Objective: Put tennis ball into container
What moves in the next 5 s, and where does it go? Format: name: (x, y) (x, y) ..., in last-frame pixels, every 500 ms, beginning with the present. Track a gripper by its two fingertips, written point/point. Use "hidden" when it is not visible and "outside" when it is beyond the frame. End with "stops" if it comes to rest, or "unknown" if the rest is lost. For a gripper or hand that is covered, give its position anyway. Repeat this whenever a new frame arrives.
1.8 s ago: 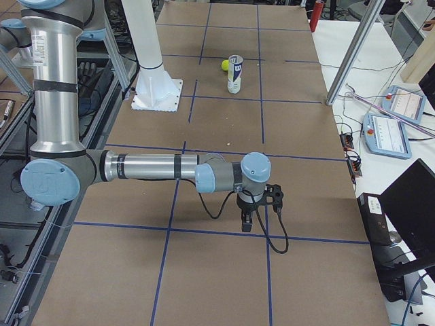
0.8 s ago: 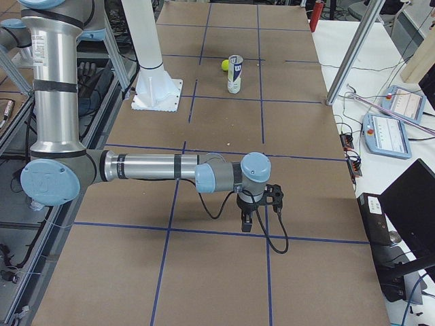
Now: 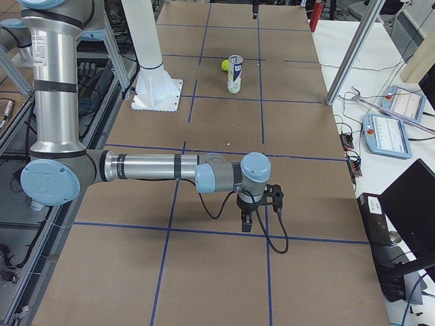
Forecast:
yellow tennis ball: (227, 65) (227, 65) (227, 65) (227, 65) (227, 65) (227, 65) (227, 65) (227, 65) (231, 55) (236, 45) (239, 40)
robot's left gripper: (252, 14)/(253, 20) (243, 35)/(245, 41) (233, 50)/(235, 57) (233, 54)/(234, 62) (229, 58)/(231, 65) (228, 61)/(229, 69) (226, 63)/(226, 70) (225, 64)/(226, 69) (229, 46)/(230, 51) (236, 34)/(237, 39) (237, 40)/(238, 44)

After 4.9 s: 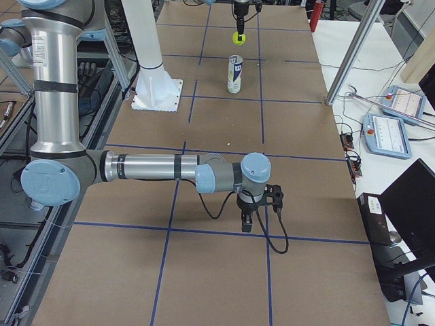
yellow tennis ball: (239, 38) (238, 45) (236, 52) (236, 58) (235, 63) stops
robot's left gripper: (237, 38)/(238, 42) (238, 45)/(239, 49) (234, 52)/(235, 56) (233, 51)/(234, 56) (233, 49)/(234, 55) (240, 41)/(240, 47) (253, 24)/(252, 31) (256, 7)/(253, 13) (243, 3)/(241, 9) outside/(240, 1) outside

